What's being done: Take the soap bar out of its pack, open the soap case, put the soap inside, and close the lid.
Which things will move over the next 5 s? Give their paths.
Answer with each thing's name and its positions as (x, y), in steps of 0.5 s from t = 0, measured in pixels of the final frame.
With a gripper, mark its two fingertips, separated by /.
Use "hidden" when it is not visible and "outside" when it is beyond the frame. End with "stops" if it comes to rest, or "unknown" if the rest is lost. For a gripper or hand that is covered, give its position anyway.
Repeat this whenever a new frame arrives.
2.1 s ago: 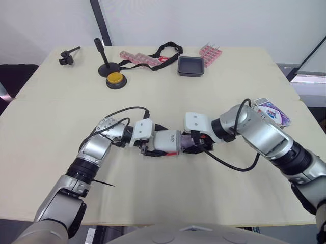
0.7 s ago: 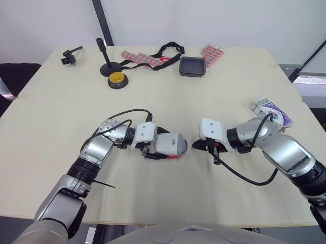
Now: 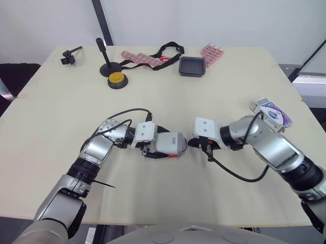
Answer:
white soap case body: (169, 143) (170, 144) (173, 142) (177, 139) (179, 137) (179, 136) (180, 137) (185, 137) (204, 134) (202, 134) (198, 133)
purple soap bar: (173, 144) (174, 145) hidden hidden hidden hidden hidden hidden (210, 132) (205, 131) (202, 130)
left gripper: (173, 134)/(171, 155) (174, 135)/(172, 156) (178, 132)/(176, 154) (182, 128)/(180, 151) (184, 126)/(183, 150) (184, 125)/(183, 149) (185, 125)/(184, 149) (183, 125)/(183, 149) (179, 121)/(181, 143) (193, 123)/(195, 147) (197, 123)/(200, 146)
right gripper: (188, 142)/(187, 144) (207, 137)/(203, 146) (199, 140)/(194, 145) (190, 142)/(185, 144) (185, 143)/(180, 142) (185, 142)/(180, 141) (186, 141)/(181, 141) (191, 139)/(187, 143) (209, 127)/(208, 143) (207, 127)/(207, 142) (204, 126)/(203, 141)

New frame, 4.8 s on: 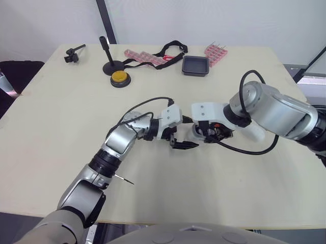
white soap case body: (200, 133) (197, 134) (197, 133) (197, 133) (197, 133) (195, 135) (190, 138) (182, 140) (179, 142) (181, 145) (182, 144)
purple soap bar: (203, 130) (201, 130) (201, 130) (201, 130) (201, 130) (198, 132) (191, 135) (183, 137) (180, 140) (182, 144) (183, 142)
left gripper: (197, 121)/(199, 145) (198, 123)/(201, 147) (199, 123)/(201, 145) (199, 127)/(202, 141) (199, 127)/(202, 142) (196, 129)/(198, 143) (190, 131)/(192, 145) (183, 133)/(185, 148) (180, 137)/(181, 151) (182, 139)/(183, 155) (183, 137)/(184, 153)
right gripper: (205, 127)/(204, 141) (204, 126)/(203, 140) (203, 126)/(203, 140) (203, 126)/(202, 141) (203, 126)/(202, 141) (204, 127)/(203, 147) (205, 128)/(202, 151) (203, 130)/(197, 152) (232, 127)/(222, 145) (264, 119)/(251, 134) (261, 121)/(248, 134)

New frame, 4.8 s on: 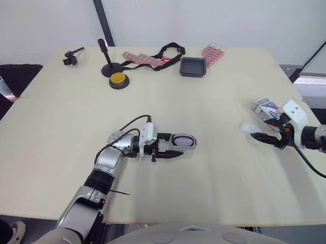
white soap case body: (182, 144) (182, 143) (182, 143) (182, 142) (183, 141) (185, 139) (187, 137) stops
purple soap bar: (183, 142) (183, 141) (183, 141) (183, 140) (184, 139) (186, 136) (188, 134) hidden hidden hidden hidden
white soap case lid: (250, 131) (250, 131) (251, 131) (251, 131) (242, 129) (218, 127) (195, 125) (189, 126) (188, 128) stops
left gripper: (183, 138)/(184, 153) (183, 137)/(184, 152) (183, 137)/(184, 152) (183, 137)/(184, 152) (184, 136)/(185, 150) (186, 133)/(187, 147) (188, 130)/(189, 144) stops
right gripper: (263, 121)/(250, 134) (258, 121)/(246, 133) (255, 122)/(244, 133) (254, 123)/(244, 135) (244, 123)/(237, 134) (219, 119)/(215, 133) (194, 115)/(193, 132) (189, 116)/(188, 133) (189, 118)/(188, 135) stops

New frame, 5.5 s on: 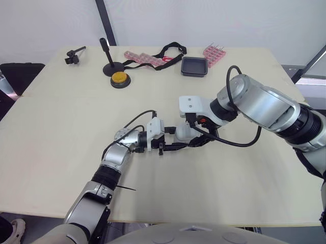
right gripper: (187, 119)/(187, 145) (194, 120)/(196, 143) (211, 122)/(208, 143) (225, 130)/(219, 146) (223, 134)/(222, 137) (209, 112)/(209, 114) (200, 116)/(200, 119) (191, 121)/(191, 123) (184, 124)/(183, 126) stops

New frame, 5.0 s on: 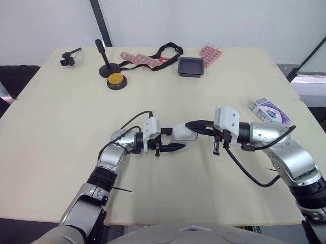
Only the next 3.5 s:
white soap case body: (184, 139) (182, 139) (180, 139) (178, 141) (177, 146) (174, 150) stops
white soap case lid: (184, 132) (182, 129) (180, 126) (178, 126) (177, 130) (174, 132) stops
left gripper: (184, 132)/(186, 145) (183, 132)/(184, 144) (181, 132)/(183, 142) (180, 135)/(182, 142) (180, 142)/(184, 144) (177, 146)/(182, 147) (147, 132)/(156, 141) (138, 119)/(149, 136)
right gripper: (185, 123)/(185, 126) (196, 127)/(194, 139) (206, 130)/(203, 152) (212, 133)/(208, 160) (212, 134)/(208, 161) (213, 135)/(209, 162) (217, 133)/(211, 158) (223, 126)/(213, 146)

